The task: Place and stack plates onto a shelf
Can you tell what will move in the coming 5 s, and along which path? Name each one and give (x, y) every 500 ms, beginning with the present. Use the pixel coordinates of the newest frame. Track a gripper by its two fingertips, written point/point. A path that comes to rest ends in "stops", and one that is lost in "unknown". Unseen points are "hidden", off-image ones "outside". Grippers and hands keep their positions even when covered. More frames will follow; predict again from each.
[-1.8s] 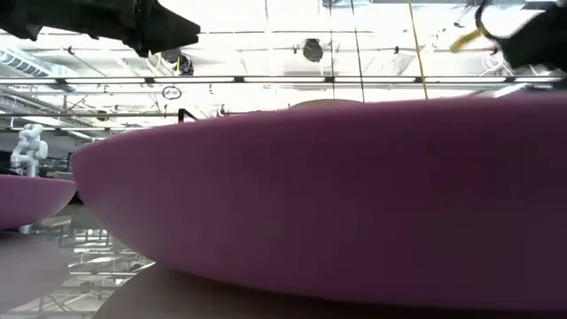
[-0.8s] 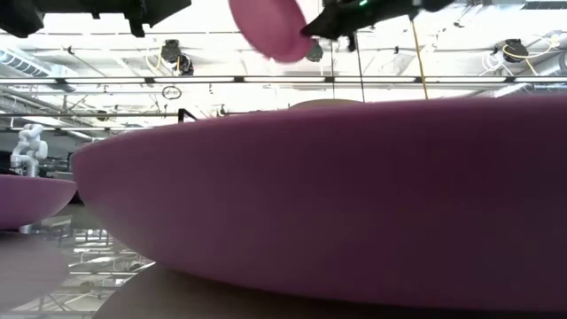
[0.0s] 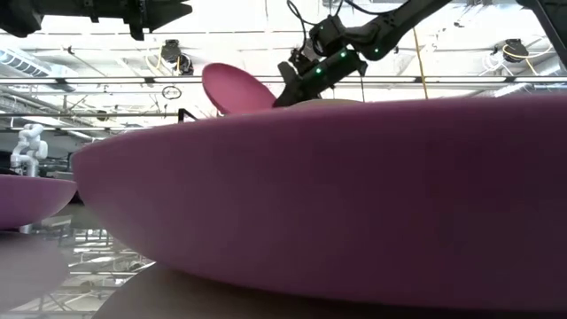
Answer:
pink plate: (241, 95) (241, 104) (241, 113) stops
black plate: (126, 197) (126, 197) (126, 197) (126, 197) (126, 197) (126, 197) (126, 197) (126, 197) (123, 149) (172, 100) (241, 72)
robot's left gripper: (193, 7)/outside (194, 10)/outside (195, 30)/(199, 20) (174, 87)/(182, 85) (142, 155)/(151, 160) (127, 181)/(134, 188) (122, 196)/(129, 204) (130, 198)/(131, 198) (140, 143)/(140, 143) (184, 59)/(185, 59) (237, 78)/(236, 78)
robot's right gripper: (277, 106)/(277, 106) (279, 107)/(283, 109) (282, 25)/(284, 28) outside outside/(370, 1) outside/(366, 6) stops

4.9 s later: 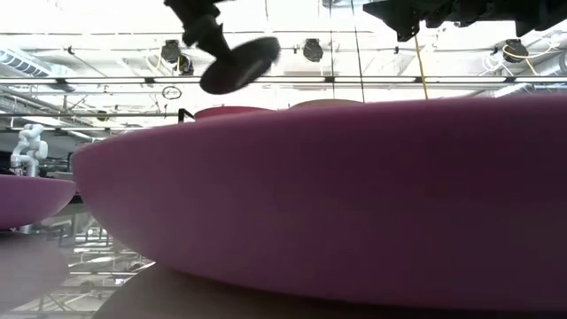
black plate: (239, 66) (246, 96) (241, 113) stops
purple plate: (363, 197) (363, 197) (363, 197) (363, 197) (363, 197) (363, 197) (363, 197) (363, 197) (434, 144) (347, 113) (285, 37)
robot's left gripper: (235, 65)/(235, 65) (234, 95)/(233, 97) (232, 80)/(228, 84) (234, 7)/(235, 3) outside (223, 1)/outside (222, 3)/outside (222, 6)/outside (222, 10)/outside outside outside
robot's right gripper: outside/(365, 8) outside/(365, 11) outside/(365, 13) (380, 9)/(367, 25) (384, 12)/(367, 29) (399, 59)/(367, 81) (381, 130)/(354, 149) (390, 190)/(363, 202) (397, 206)/(384, 209) (337, 133)/(337, 133) (309, 21)/(309, 21)

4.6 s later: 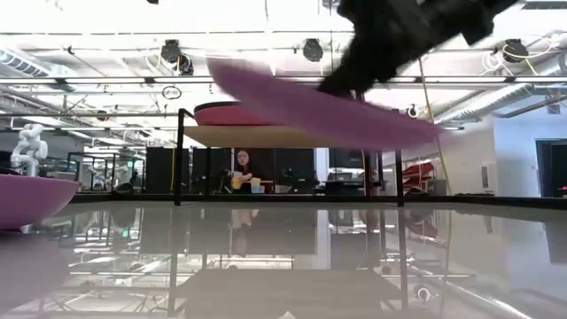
purple plate: (321, 109) (276, 19) (239, 78) (243, 102) (241, 108) stops
purple plate: (9, 201) (9, 201) (9, 201) (9, 201) (9, 201) (9, 201) (9, 201) (9, 201) (9, 201) (9, 201) (24, 188)
robot's left gripper: outside outside outside outside outside (226, 8)/outside (229, 44)/(221, 30) (176, 123)/(159, 110) (133, 150)/(108, 137) (81, 172)/(38, 156) (50, 218)/(9, 213)
robot's right gripper: (319, 98)/(319, 98) (306, 31)/(306, 31) (269, 81)/(269, 81) (273, 91)/(275, 93) (270, 49)/(273, 57) (313, 20)/(312, 29) (362, 7)/(356, 18) (366, 29)/(359, 40) (370, 20)/(362, 32) stops

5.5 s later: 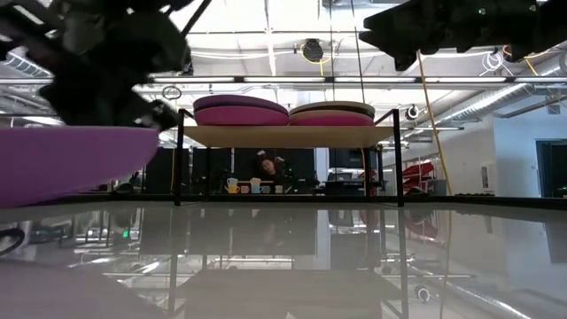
purple plate: (49, 165) (204, 74) (244, 67) (249, 84) (243, 98) (241, 104) stops
robot's left gripper: (104, 169)/(104, 169) (225, 64)/(225, 64) (237, 57)/(237, 57) (228, 88)/(228, 87) (222, 92)/(226, 89) (225, 76)/(229, 72) (214, 10)/(215, 2) outside (153, 23)/(148, 12) (153, 52)/(148, 43) (155, 61)/(150, 52)
robot's right gripper: (366, 26)/(360, 36) (365, 25)/(360, 36) (365, 25)/(360, 36) (365, 26)/(360, 37) (365, 27)/(360, 37) (367, 35)/(361, 44) (418, 9)/(409, 22) (437, 11)/(426, 22) (447, 27)/(436, 36) (445, 52)/(436, 59) (443, 83)/(434, 89)

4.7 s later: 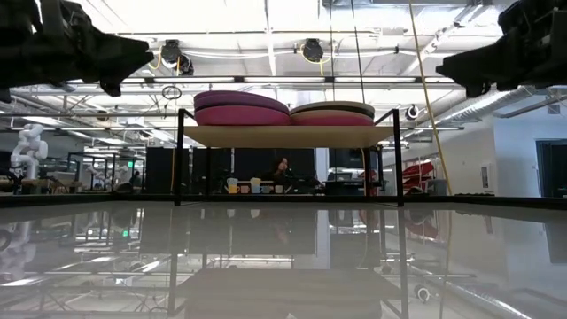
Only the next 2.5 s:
robot's left gripper: (154, 55)/(149, 47) (156, 69)/(151, 62) stops
robot's right gripper: (444, 62)/(436, 68) (442, 82)/(434, 88) stops

